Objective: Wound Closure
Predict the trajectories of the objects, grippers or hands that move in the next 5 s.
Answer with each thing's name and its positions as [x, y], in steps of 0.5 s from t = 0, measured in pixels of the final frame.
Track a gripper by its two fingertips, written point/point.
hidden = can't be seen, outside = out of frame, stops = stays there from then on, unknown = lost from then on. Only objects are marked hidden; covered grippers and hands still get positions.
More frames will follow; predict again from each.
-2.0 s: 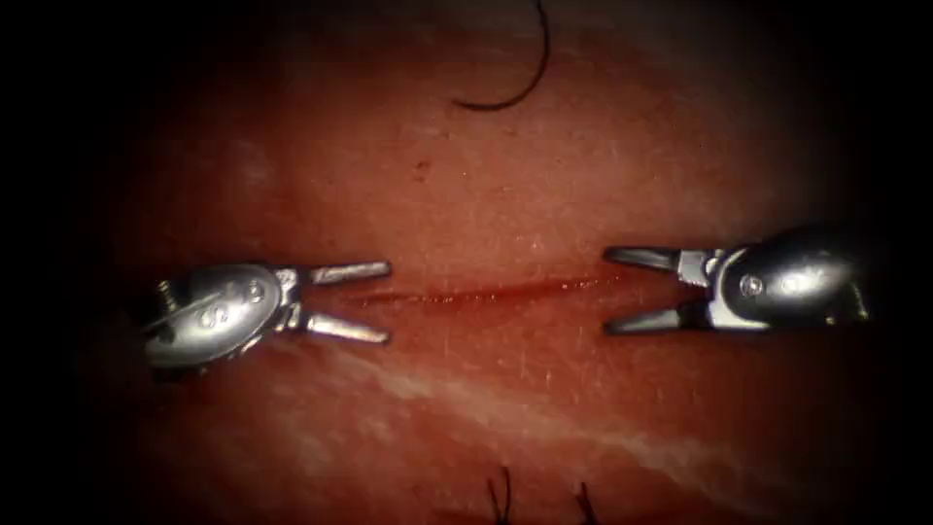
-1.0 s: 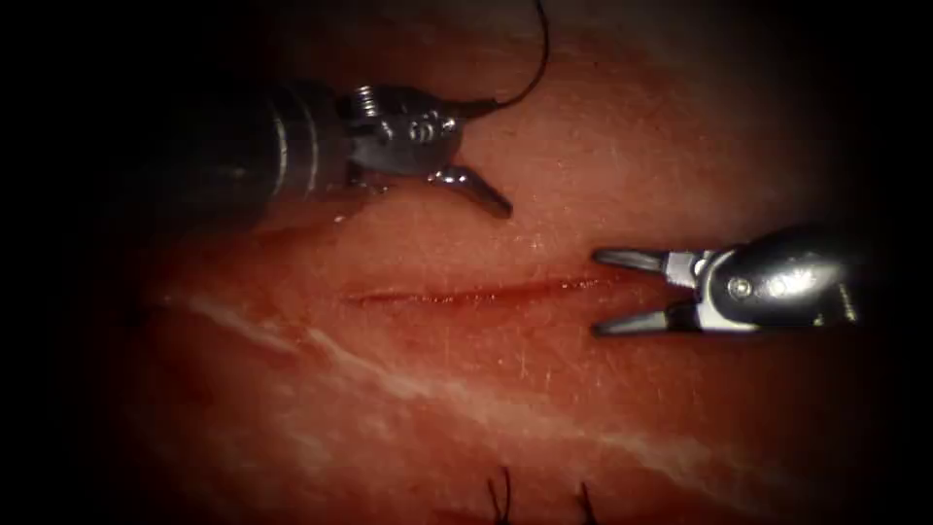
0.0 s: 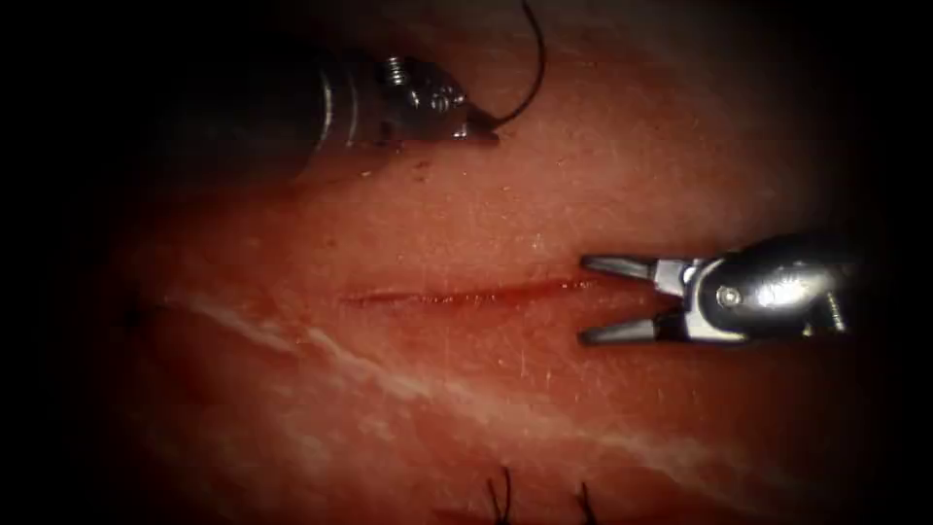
curved suture needle: [520, 105] [490, 146] [473, 187] [488, 205] [494, 208] [492, 213] [467, 234] [448, 245] [449, 252] [449, 258] [457, 240]
left gripper: [496, 124]/[497, 140] [459, 163]/[460, 182] [435, 203]/[435, 225] [452, 218]/[451, 239] [453, 180]/[449, 271] [452, 156]/[450, 256] [465, 150]/[459, 254] [477, 184]/[469, 286] [472, 231]/[459, 300] [469, 256]/[464, 274] [492, 241]/[487, 254]
right gripper: [580, 262]/[580, 337] [591, 201]/[585, 274] [588, 144]/[579, 214] [514, 121]/[500, 188] [483, 140]/[479, 169] [492, 162]/[492, 181] [475, 205]/[478, 228] [455, 235]/[461, 263] [453, 253]/[460, 280] [454, 248]/[457, 291] [470, 169]/[460, 282]

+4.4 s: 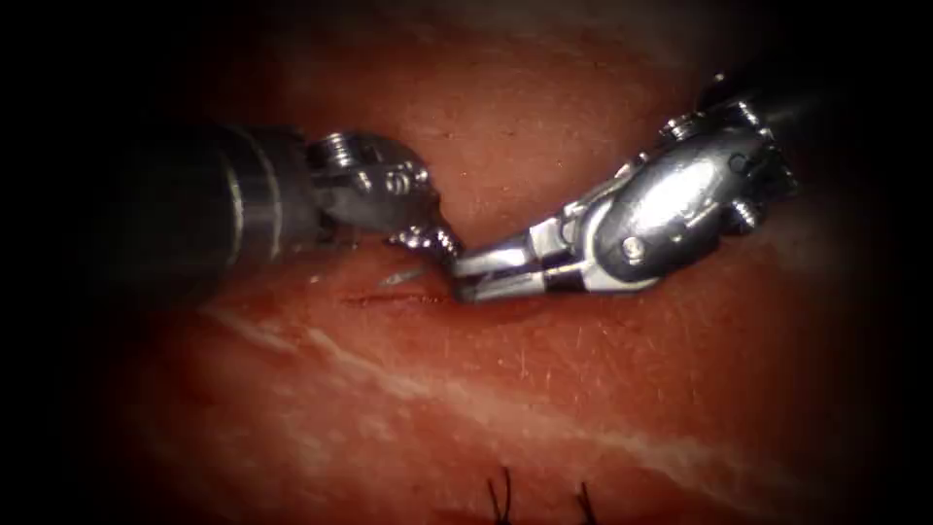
curved suture needle: [448, 261] [453, 245] [470, 222] [485, 203] [487, 203] [488, 200] [489, 193] [443, 207] [399, 224] [385, 229] [377, 231]
left gripper: [464, 258]/[459, 277] [488, 246]/[483, 260] [508, 217]/[504, 233] [524, 194]/[521, 211] [526, 194]/[523, 211] [529, 196]/[526, 213] [415, 183]/[434, 292] [362, 251]/[386, 367] [392, 325]/[408, 406] [412, 342]/[427, 417] [416, 343]/[430, 418]
right gripper: [452, 267]/[458, 292] [461, 175]/[455, 289] [508, 147]/[481, 257] [546, 118]/[500, 226] [505, 107]/[472, 182] [488, 127]/[472, 164] [482, 130]/[472, 158] [414, 155]/[410, 184] [360, 184]/[360, 210] [348, 192]/[351, 215] [342, 194]/[346, 216]

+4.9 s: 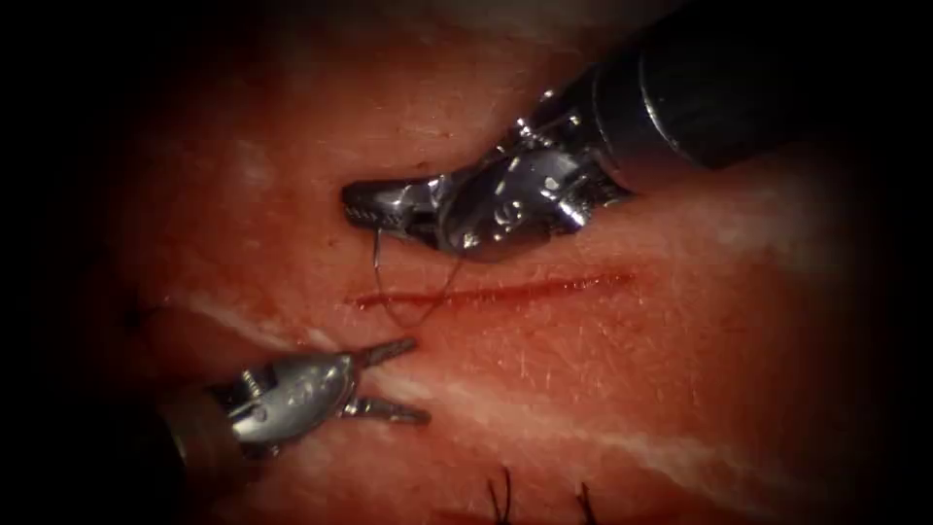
curved suture needle: [378, 230] [374, 232] [373, 239] [383, 263] [398, 296] [403, 275] [397, 287] [399, 300] [404, 309] [410, 319] [416, 297]
left gripper: [415, 343]/[430, 419] [418, 343]/[431, 415] [419, 343]/[432, 414] [417, 344]/[429, 412] [413, 347]/[424, 408] [410, 346]/[423, 408] [408, 347]/[422, 408] [403, 348]/[415, 409] [397, 350]/[407, 409] stops
right gripper: [343, 194]/[347, 216] [339, 193]/[344, 216] [339, 200]/[343, 222] [348, 230]/[353, 250] [363, 271]/[367, 289] [373, 246]/[374, 264] [365, 257]/[366, 274] [368, 272]/[370, 289] [374, 285]/[377, 303] [380, 299]/[383, 316] [384, 275]/[387, 295]

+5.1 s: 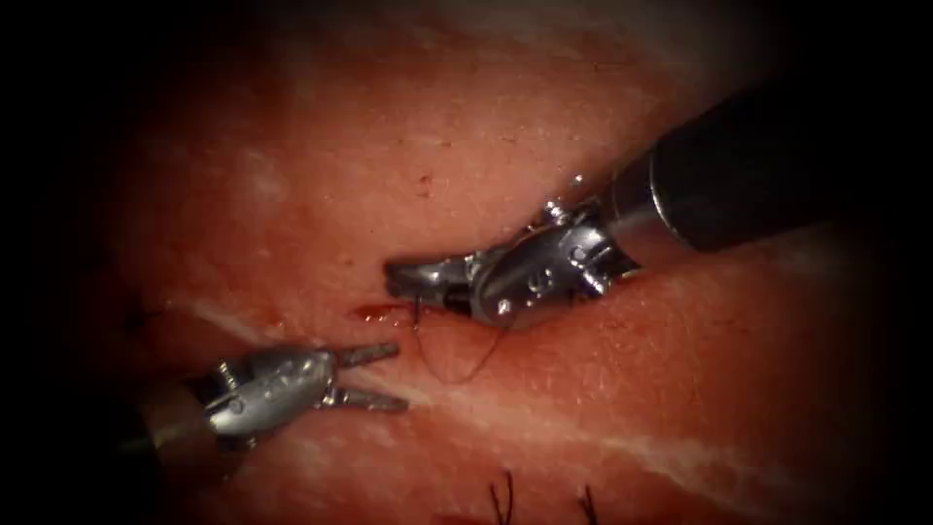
curved suture needle: [417, 293] [413, 266] [410, 238] [414, 219] [417, 207] [396, 203] [389, 211] [388, 217] [388, 227] [384, 248] [381, 263]
right gripper: [385, 270]/[388, 290] [381, 245]/[383, 266] [376, 220]/[378, 242] [375, 200]/[375, 222] [373, 185]/[372, 207] [361, 178]/[362, 200] [356, 169]/[356, 188] [353, 166]/[351, 187] [353, 160]/[350, 181] [349, 186]/[345, 206] [346, 204]/[342, 224]

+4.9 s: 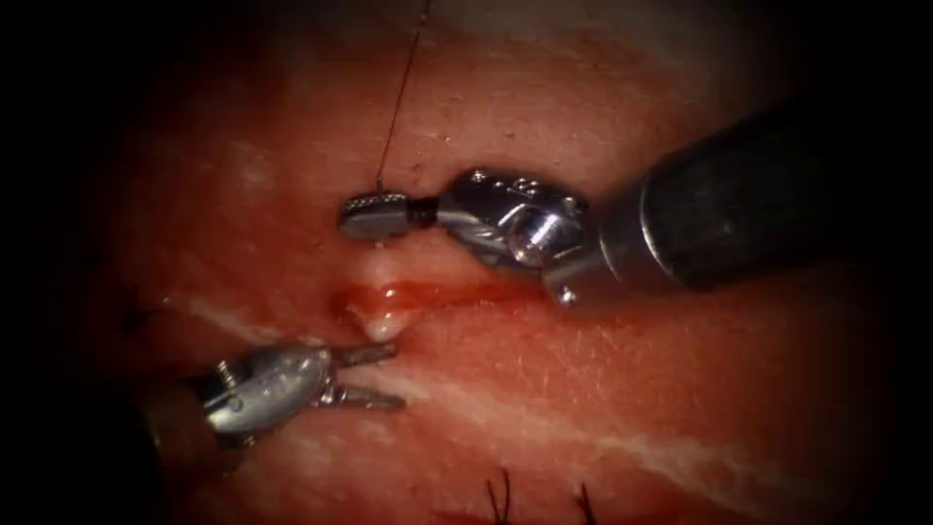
curved suture needle: [380, 264] [383, 259] [386, 255] [386, 268] [384, 299] [387, 298] [389, 298] [405, 331] [423, 373] [411, 280] [415, 227]
left gripper: [395, 350]/[404, 404] [394, 350]/[402, 403] [393, 350]/[400, 403] [390, 350]/[397, 402] [388, 348]/[395, 400] [395, 332]/[400, 395] [402, 315]/[405, 389] [422, 361]/[423, 399] [436, 423]/[434, 445] [429, 335]/[429, 360] [434, 283]/[436, 309]
right gripper: [345, 206]/[341, 226] [351, 196]/[347, 217] [356, 187]/[352, 208] [357, 195]/[354, 217] [361, 220]/[357, 243] [393, 194]/[385, 235] [426, 169]/[413, 227] [429, 189]/[418, 248] [436, 210]/[426, 273] [488, 223]/[483, 292] [485, 227]/[483, 257]

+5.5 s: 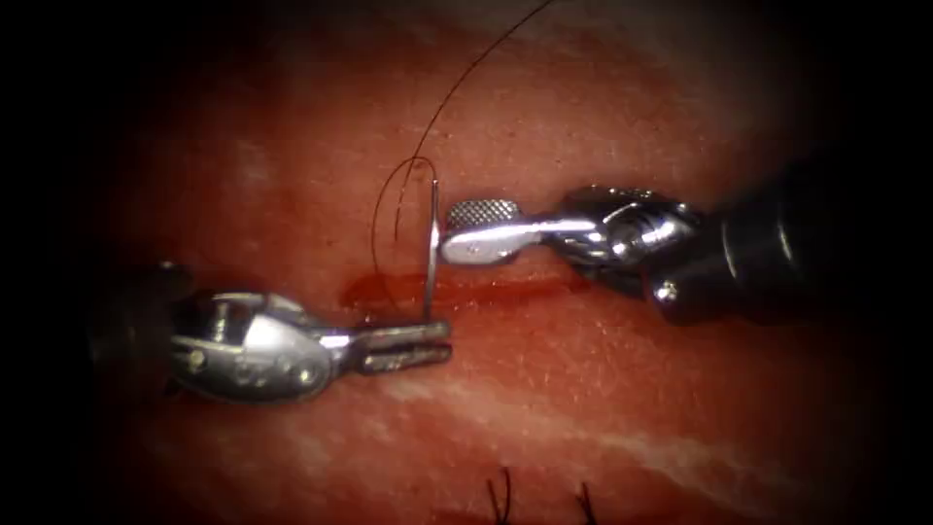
curved suture needle: [432, 277] [435, 280] [438, 282] [448, 277] [453, 293] [450, 301] [443, 285] [433, 252] [419, 260] [414, 273] [407, 281]
left gripper: [449, 331]/[450, 353] [448, 324]/[449, 372] [448, 316]/[448, 392] [412, 349]/[411, 393] [398, 348]/[397, 363] [408, 315]/[405, 325] [410, 293]/[404, 300] [399, 307]/[393, 314] [398, 337]/[390, 344] [390, 346]/[383, 354] [363, 340]/[357, 354]
right gripper: [449, 214]/[442, 251] [428, 227]/[423, 253] [408, 239]/[404, 256] [409, 227]/[406, 242] [415, 229]/[413, 248] [412, 233]/[411, 253] [409, 218]/[407, 237] [401, 186]/[398, 207] [386, 192]/[385, 211] [379, 208]/[377, 228] [373, 217]/[370, 238]

